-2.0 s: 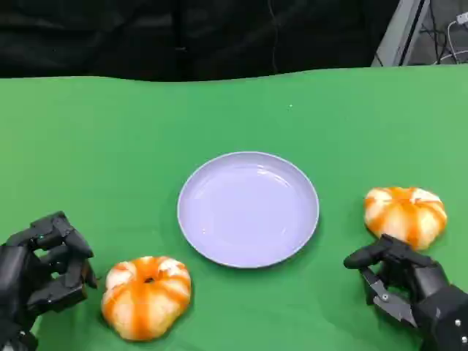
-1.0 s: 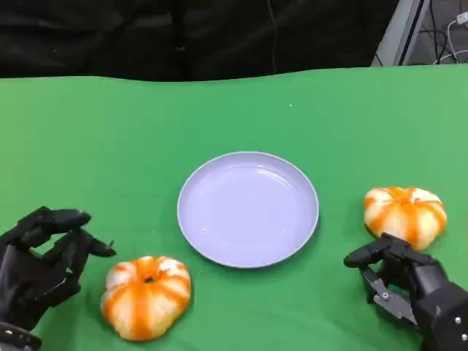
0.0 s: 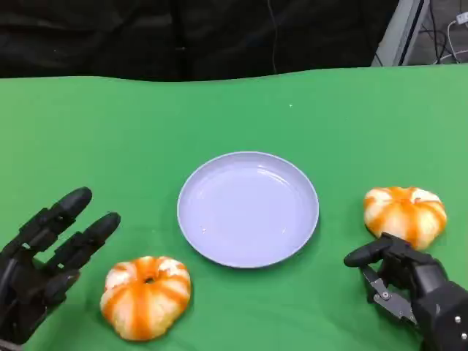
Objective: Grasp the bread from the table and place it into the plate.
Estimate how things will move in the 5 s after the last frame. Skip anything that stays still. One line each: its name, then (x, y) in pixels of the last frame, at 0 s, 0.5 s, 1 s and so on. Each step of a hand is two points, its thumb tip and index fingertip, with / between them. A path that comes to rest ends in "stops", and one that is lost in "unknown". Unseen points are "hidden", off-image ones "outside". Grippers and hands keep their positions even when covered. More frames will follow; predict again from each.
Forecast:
orange striped bread roll: (146, 298) (146, 298) (146, 298) (146, 298) (146, 298) (146, 296) (146, 292) (146, 290) (148, 288) (144, 287) (136, 287)
left robot hand: (77, 274)/(88, 192) (110, 282)/(118, 197) (132, 295)/(142, 205) (140, 306)/(162, 227) (142, 344)/(173, 270) (148, 347)/(176, 276) (150, 337)/(176, 266) (143, 328)/(176, 265) (145, 319)/(177, 270) (146, 319)/(173, 276) (147, 323)/(165, 282)

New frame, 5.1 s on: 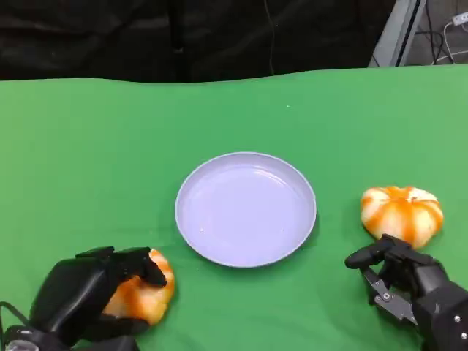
orange striped bread roll: (135, 287) (131, 265) (135, 244) (158, 228) (186, 213) (214, 197) (228, 199) (236, 208) (238, 212) (242, 216) (246, 220)
left robot hand: (147, 324)/(163, 283) (146, 302)/(159, 273) (150, 283)/(163, 258) (172, 266)/(185, 242) (199, 250)/(211, 226) (226, 233)/(237, 210) (240, 232)/(252, 209) (244, 240)/(259, 215) (245, 240)/(259, 208) (249, 234)/(261, 187) (252, 227)/(263, 166)

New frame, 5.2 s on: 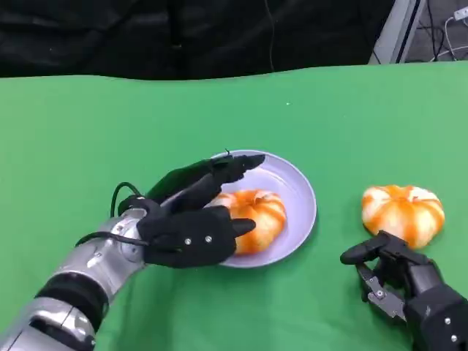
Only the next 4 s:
left robot hand: (254, 224)/(263, 158) (227, 184)/(243, 124) (173, 174)/(194, 128) (124, 202)/(134, 151) (67, 236)/(90, 177) (78, 242)/(79, 185) (87, 246)/(93, 197) (85, 251)/(96, 235) (81, 257)/(93, 248)

